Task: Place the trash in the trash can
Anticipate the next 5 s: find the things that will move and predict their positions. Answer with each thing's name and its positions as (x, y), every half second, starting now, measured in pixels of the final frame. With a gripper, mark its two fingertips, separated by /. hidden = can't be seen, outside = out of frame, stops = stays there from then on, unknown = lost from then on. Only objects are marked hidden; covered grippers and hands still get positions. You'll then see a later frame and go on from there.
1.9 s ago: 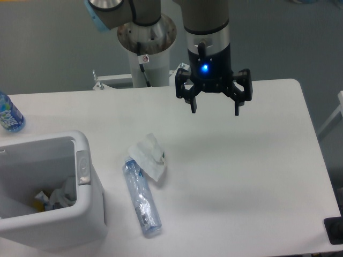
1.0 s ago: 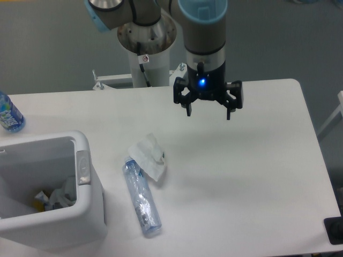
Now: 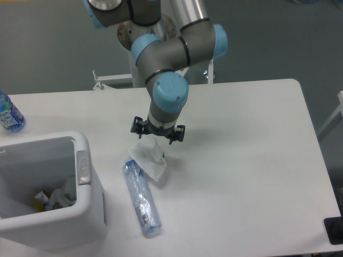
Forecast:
crumpled white wrapper: (149, 156) (149, 158) (141, 160) (126, 163) (112, 166) (63, 163) (50, 186) (66, 192) stops
gripper: (168, 142)/(140, 137) (157, 142)/(154, 141) (162, 145)/(161, 145) (197, 154)/(196, 154) (167, 147)/(165, 147) (89, 142)/(87, 141) (72, 157)/(39, 140) (99, 157)/(57, 138) (167, 174)/(130, 171) (190, 201)/(158, 205) (179, 217)/(149, 222)

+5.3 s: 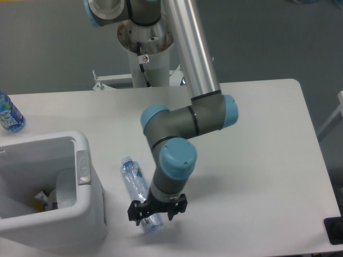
crumpled white wrapper: (66, 192) (66, 192) (66, 192) (66, 192) (66, 192) (66, 192) (66, 192) (66, 192) (66, 192) (68, 200) (68, 199)
clear plastic bottle: (142, 197) (142, 197) (143, 197) (144, 197) (159, 201) (184, 210) (179, 206) (113, 199) (35, 194) (36, 206) (39, 205)
gripper: (168, 218)/(138, 223) (165, 218)/(136, 223) (164, 220)/(135, 224) (160, 221)/(141, 224) (160, 223)/(143, 226) (206, 239)/(182, 243) (216, 228)/(185, 231) (104, 213)/(66, 210) (42, 218)/outside (65, 204)/(8, 194) (199, 188)/(147, 194)

